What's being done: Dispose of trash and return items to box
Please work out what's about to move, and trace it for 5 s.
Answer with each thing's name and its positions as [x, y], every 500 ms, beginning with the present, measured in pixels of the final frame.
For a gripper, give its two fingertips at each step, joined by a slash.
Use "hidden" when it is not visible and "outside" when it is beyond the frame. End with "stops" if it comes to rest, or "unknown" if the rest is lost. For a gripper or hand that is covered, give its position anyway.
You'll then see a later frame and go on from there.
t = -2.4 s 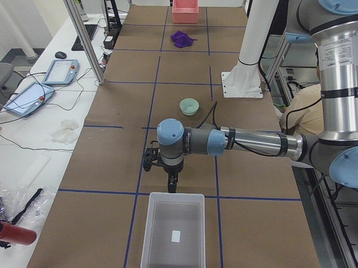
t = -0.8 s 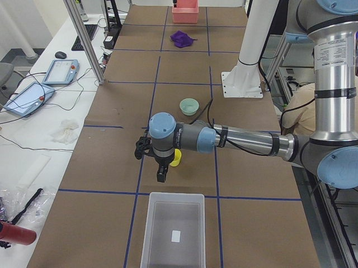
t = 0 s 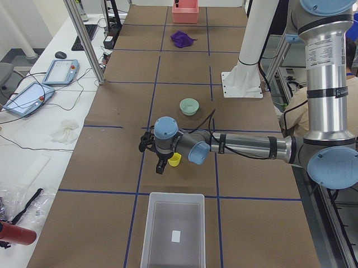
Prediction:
yellow cup: [174, 158] [174, 158] [174, 158] [173, 161] [166, 173] [160, 186] [160, 195] [164, 201] [167, 207] stops
robot's left gripper: [161, 171]/[168, 155] [169, 171]/[173, 155] [169, 173]/[174, 158] [170, 167]/[172, 159] [167, 158]/[167, 158] [155, 185]/[156, 184] [157, 218]/[157, 217] [166, 217]/[166, 216] [166, 216]/[167, 215] [168, 217]/[168, 216] [163, 215]/[166, 207]

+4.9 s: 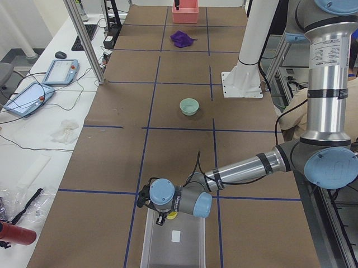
light green bowl: [189, 107] [189, 107] [189, 107] hidden hidden hidden [189, 107] [189, 107] [189, 107] [185, 102] [173, 105]
crumpled purple cloth: [182, 39] [182, 39] [182, 39] [182, 39] [182, 39] [178, 30] [176, 16] [178, 1] [182, 0] [188, 1] [188, 5]
robot's left gripper: [164, 216]/[167, 209] [152, 195]/[156, 185] [150, 160]/[153, 148] [159, 137]/[161, 126] [172, 127]/[172, 116] [181, 120]/[180, 110] [185, 118]/[183, 109] [189, 119]/[187, 111] [189, 118]/[188, 115] [187, 111]/[186, 110] [171, 109]/[171, 109]
robot's right gripper: [178, 12]/[177, 9] [178, 17]/[179, 14] [179, 29]/[181, 25] [180, 38]/[183, 34] [182, 41]/[184, 39] [178, 28]/[179, 28] [175, 6]/[175, 6] outside outside outside outside

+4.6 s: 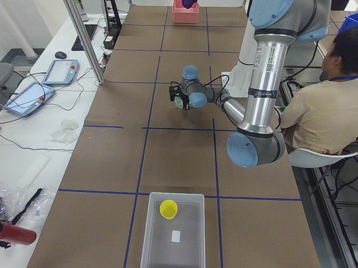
light green bowl: [183, 100] [170, 106] [157, 127] [147, 179] [155, 204] [164, 225] [173, 247] [175, 251] stops
crumpled purple cloth: [189, 1] [187, 6] [186, 10] stops
robot's left gripper: [184, 109]/[184, 109] [167, 111]/[167, 110] [150, 136]/[151, 136] [136, 203]/[137, 202] [151, 245]/[151, 244] [167, 256]/[167, 255] [168, 261]/[170, 257] [151, 236]/[158, 217] [146, 189]/[153, 169] [151, 174]/[156, 156] [165, 173]/[170, 155]
robot's right gripper: outside outside [184, 3]/[184, 1] [178, 8]/[179, 5] [177, 10]/[179, 8] [178, 11]/[180, 10] [178, 12]/[180, 10] [177, 12]/[179, 10] [176, 11]/[178, 8] [180, 10]/[180, 6] [182, 8]/[181, 4]

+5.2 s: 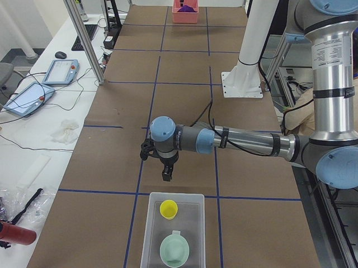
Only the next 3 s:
robot's left gripper: [169, 179]/[174, 160] [167, 188]/[171, 168] [163, 190]/[167, 169] [164, 193]/[168, 172] [163, 189]/[167, 169] [162, 192]/[166, 172] [159, 191]/[163, 171]

